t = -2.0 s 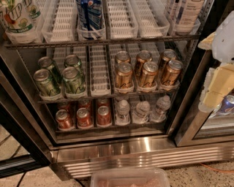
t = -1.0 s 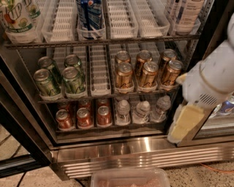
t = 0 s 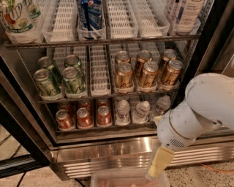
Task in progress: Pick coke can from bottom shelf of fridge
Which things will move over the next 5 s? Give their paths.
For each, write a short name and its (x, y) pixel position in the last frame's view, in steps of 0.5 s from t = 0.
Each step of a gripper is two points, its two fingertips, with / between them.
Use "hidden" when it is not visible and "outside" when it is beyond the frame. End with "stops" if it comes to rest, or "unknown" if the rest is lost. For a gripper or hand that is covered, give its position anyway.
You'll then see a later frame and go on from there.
robot gripper: (150, 178)/(153, 119) (138, 185)/(146, 129) (128, 186)/(137, 135) (119, 186)/(128, 140) (110, 186)/(120, 142) (108, 186)/(119, 143) (102, 186)/(117, 145) (97, 183)/(118, 141) (98, 171)/(124, 131) (95, 166)/(124, 130) (93, 161)/(124, 128)

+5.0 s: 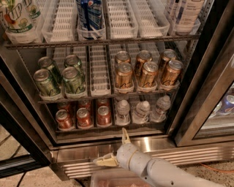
robot gripper: (93, 161)/(124, 128) (92, 159)/(123, 127) (91, 156)/(123, 125) (91, 152)/(122, 124) (91, 146)/(120, 124) (90, 148)/(122, 124) (89, 147)/(120, 123) (92, 142)/(117, 123) (95, 136)/(112, 123) (94, 136)/(112, 123) (92, 136)/(112, 122)

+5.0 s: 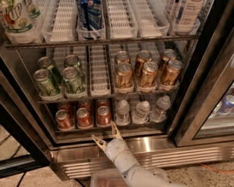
robot gripper: (92, 136)/(112, 122) (92, 134)/(113, 121) (92, 133)/(113, 120) (92, 132)/(113, 119) (92, 130)/(115, 117) (92, 127)/(114, 115) (92, 125)/(113, 114) (93, 122)/(114, 113) (94, 119)/(113, 112) (94, 116)/(112, 111) (95, 115)/(112, 111)

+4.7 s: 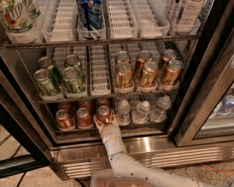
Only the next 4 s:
red coke can: (104, 115) (103, 115) (103, 115) (104, 114) (105, 114) (107, 115) (111, 118) (115, 118) (121, 117)
red coke can: (103, 105) (103, 105) (103, 105) (103, 105) (103, 106) (103, 109) (103, 114) stops
robot gripper: (95, 115)/(112, 111) (95, 116)/(112, 110) (94, 116)/(111, 110) (95, 115)/(112, 109) (95, 115)/(112, 108) (97, 117)/(114, 109) (102, 123)/(118, 112) (107, 124)/(123, 113) (112, 123)/(128, 111)

